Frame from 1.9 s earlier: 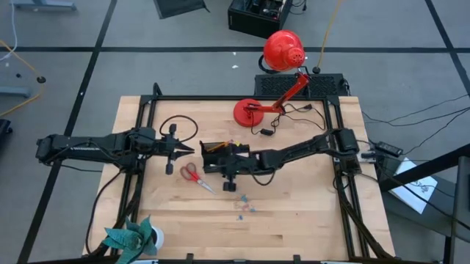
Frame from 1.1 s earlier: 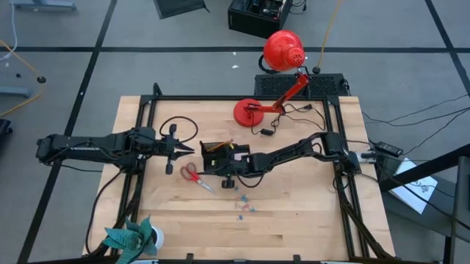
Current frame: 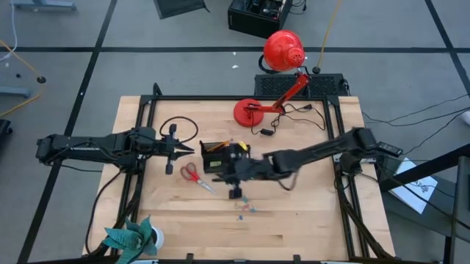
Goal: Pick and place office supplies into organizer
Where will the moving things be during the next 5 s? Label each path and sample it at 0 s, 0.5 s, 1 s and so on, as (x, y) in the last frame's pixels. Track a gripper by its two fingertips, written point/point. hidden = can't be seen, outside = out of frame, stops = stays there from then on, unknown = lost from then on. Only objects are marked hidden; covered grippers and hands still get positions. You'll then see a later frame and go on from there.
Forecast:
robot's left gripper: (194, 150)/(194, 152) (190, 161)/(189, 163) (171, 140)/(171, 142) stops
robot's right gripper: (216, 172)/(216, 167) (237, 182)/(237, 182) (249, 181)/(249, 181) (260, 202)/(259, 198) (251, 215)/(249, 205) (244, 220)/(241, 211) (241, 220)/(238, 211) (239, 222)/(236, 214) (242, 221)/(239, 213) stops

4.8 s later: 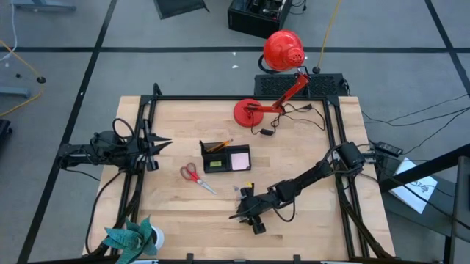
robot's right gripper: (241, 222)/(239, 214) (243, 221)/(241, 214) (243, 220)/(242, 217) (240, 216)/(239, 212) (224, 191)/(224, 188) (220, 168)/(220, 165) (214, 166)/(214, 163) (213, 164)/(213, 158) (215, 179)/(215, 172) (230, 225)/(230, 224) (231, 230)/(231, 230)

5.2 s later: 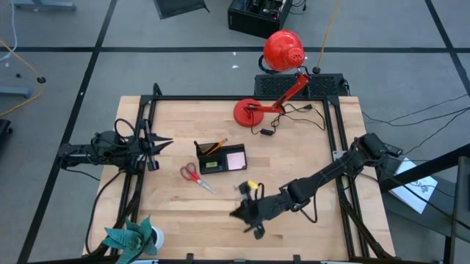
robot's right gripper: (230, 214)/(230, 214) (244, 212)/(244, 204) (236, 191)/(238, 183) (237, 188)/(241, 182) (237, 187)/(241, 181) (236, 191)/(239, 184) (236, 193)/(238, 185) (237, 210)/(235, 201) (252, 213)/(251, 205) stops

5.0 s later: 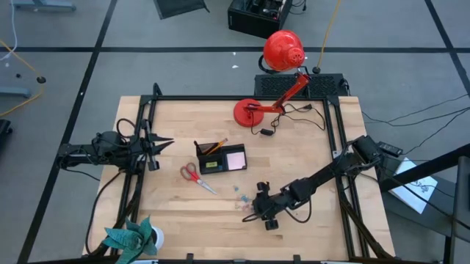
robot's right gripper: (253, 215)/(252, 207) (251, 211)/(250, 203) (253, 211)/(252, 203) (252, 212)/(251, 203) (251, 214)/(250, 206) (256, 215)/(255, 207) (260, 223)/(259, 215) (258, 223)/(257, 215) (255, 222)/(254, 213) (253, 217)/(251, 209) (254, 217)/(253, 208)

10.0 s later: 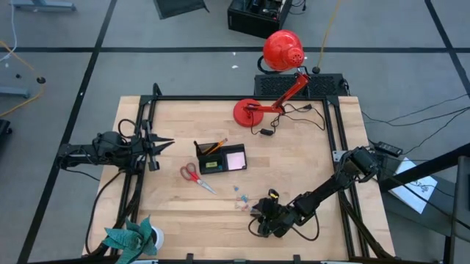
robot's right gripper: (257, 212)/(259, 206) (259, 212)/(261, 206) (261, 210)/(261, 208) (261, 209)/(261, 207) (259, 202)/(259, 199) (245, 188)/(245, 185) (214, 174)/(214, 171) (210, 165)/(210, 162) (211, 164)/(213, 156) (216, 181)/(216, 174) (231, 198)/(231, 198)

